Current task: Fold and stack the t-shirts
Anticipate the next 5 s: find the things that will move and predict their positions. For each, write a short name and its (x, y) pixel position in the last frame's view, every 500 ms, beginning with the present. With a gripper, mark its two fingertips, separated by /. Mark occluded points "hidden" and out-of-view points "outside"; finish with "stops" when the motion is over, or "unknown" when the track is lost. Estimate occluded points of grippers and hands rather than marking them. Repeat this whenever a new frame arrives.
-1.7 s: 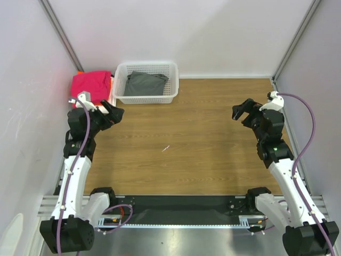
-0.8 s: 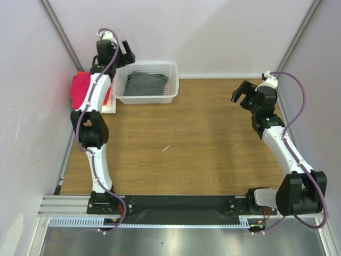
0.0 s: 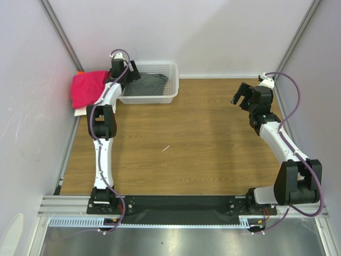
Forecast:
dark grey t-shirt: (145, 84) (145, 84) (146, 84) (142, 65) (151, 53) (182, 106) (192, 149) (192, 149) (192, 149) (192, 149) (169, 135)
robot's left gripper: (127, 79)/(139, 75) (130, 84)/(142, 77) (136, 84)/(139, 82) (137, 68)/(137, 68) (157, 12)/(157, 12) (183, 90)/(185, 91) (164, 128)/(181, 136) (156, 136)/(171, 135) (161, 139)/(172, 136) (166, 135)/(166, 135) (147, 103)/(147, 103)
robot's right gripper: (235, 96)/(252, 102) (235, 96)/(252, 102) (235, 96)/(252, 102) (236, 96)/(253, 102) (240, 97)/(257, 104) (251, 108)/(268, 117) (236, 119)/(252, 126) (201, 133)/(215, 136) (198, 127)/(213, 130) (202, 126)/(217, 130) (206, 117)/(222, 120)

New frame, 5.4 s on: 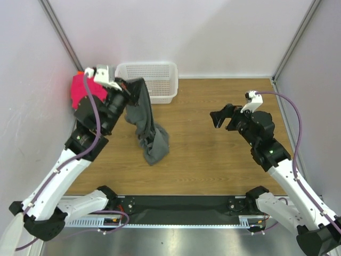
dark grey t-shirt: (147, 122) (152, 110) (161, 117) (169, 128) (181, 141) (181, 141) (181, 141) (182, 141) (183, 140) (185, 139) (179, 142)
robot's left gripper: (142, 78)/(142, 78) (134, 42)/(134, 42) (151, 68)/(151, 68) (204, 88)/(204, 88) (211, 110)/(228, 119) (139, 145)/(155, 143) (138, 158)/(154, 155) (142, 158)/(157, 155) (147, 161)/(161, 160) (155, 151)/(155, 151) (141, 112)/(141, 112)
robot's right gripper: (211, 112)/(228, 112) (215, 116)/(232, 116) (203, 121)/(219, 119) (232, 121)/(250, 128) (245, 122)/(263, 131) (191, 146)/(206, 144) (170, 153)/(183, 148) (177, 150)/(177, 150) (211, 144)/(211, 144) (222, 146)/(222, 146) (224, 145)/(224, 145)

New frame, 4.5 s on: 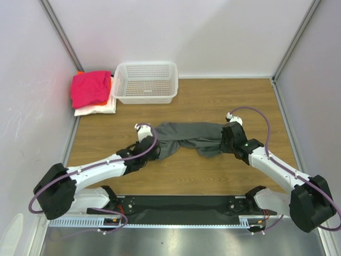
dark grey t-shirt: (185, 139) (179, 142) (173, 145) (173, 146) (177, 146) (173, 144) (172, 147) (177, 153) stops
robot's left gripper: (155, 150)/(155, 150) (141, 112)/(141, 112) (129, 117)/(129, 117) (124, 134)/(124, 134) (138, 141)/(138, 141) (159, 159)/(159, 159) (188, 159)/(188, 159) (173, 144)/(191, 151) (151, 120)/(169, 118) (162, 108)/(177, 107) (164, 109)/(170, 108)
robot's right gripper: (222, 146)/(222, 146) (224, 145)/(224, 145) (224, 145)/(224, 145) (228, 142)/(228, 142) (230, 133)/(230, 133) (199, 111)/(199, 111) (164, 115)/(164, 115) (177, 102)/(191, 103) (211, 144)/(224, 148) (215, 162)/(224, 167) (208, 167)/(215, 170)

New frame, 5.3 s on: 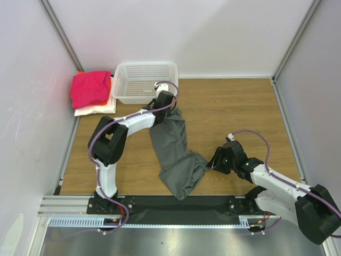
dark grey t-shirt: (177, 154) (177, 154) (191, 149) (189, 142) (188, 140) (188, 140) (189, 141) (191, 143) stops
robot's left gripper: (164, 110)/(165, 110) (158, 117)/(158, 117) (140, 129)/(140, 129) (120, 153)/(121, 152) (116, 149)/(131, 140) (117, 149)/(133, 140) (122, 147)/(138, 140) (127, 143)/(144, 137) (134, 145)/(151, 142) (131, 153)/(146, 149) (132, 153)/(142, 149)
robot's right gripper: (207, 166)/(213, 168) (208, 163)/(208, 163) (224, 131)/(224, 131) (215, 107)/(218, 108) (200, 115)/(212, 114) (206, 127)/(206, 127) (218, 140)/(219, 140) (210, 149)/(227, 153) (211, 116)/(227, 124) (209, 111)/(224, 118) (210, 111)/(226, 118)

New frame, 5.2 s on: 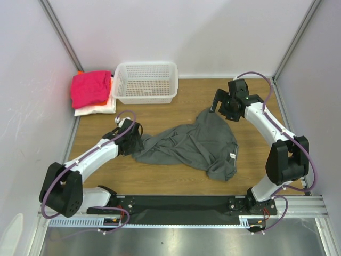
dark grey t-shirt: (193, 145) (192, 145) (191, 144) (190, 144) (189, 143) (188, 141) (188, 141) (187, 135) (185, 123) (184, 113) (184, 104)
robot's left gripper: (132, 152)/(141, 149) (134, 154)/(137, 153) (133, 139)/(133, 139) (131, 119)/(131, 119) (133, 111)/(133, 111) (135, 112)/(135, 112) (135, 112)/(135, 112) (135, 112)/(135, 112) (136, 95)/(136, 95) (126, 67)/(126, 67) (107, 62)/(107, 62)
robot's right gripper: (211, 111)/(226, 118) (211, 113)/(227, 120) (214, 116)/(230, 123) (216, 118)/(230, 124) (214, 114)/(225, 117) (213, 111)/(224, 113) (213, 115)/(222, 115) (215, 115)/(215, 115) (216, 101)/(216, 101) (227, 60)/(227, 60) (245, 48)/(245, 48)

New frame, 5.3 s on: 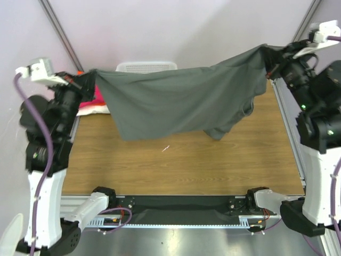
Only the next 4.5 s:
dark grey t-shirt: (184, 97) (187, 121) (187, 141) (186, 107) (182, 103) (185, 123) (188, 138) (191, 139) (190, 142) (191, 147)
robot's left gripper: (94, 70)/(94, 70) (70, 94)/(70, 94) (100, 94)/(100, 94) (99, 72)/(99, 72) (77, 74)/(77, 74) (71, 94)/(71, 94) (78, 106)/(78, 106) (103, 102)/(103, 102) (119, 108)/(119, 108) (133, 123)/(133, 123)
robot's right gripper: (264, 46)/(264, 46) (302, 72)/(302, 72) (270, 85)/(270, 85) (261, 69)/(261, 69) (279, 63)/(279, 63) (293, 82)/(293, 82) (281, 103)/(281, 103) (262, 96)/(262, 96) (246, 102)/(246, 102) (234, 106)/(234, 106)

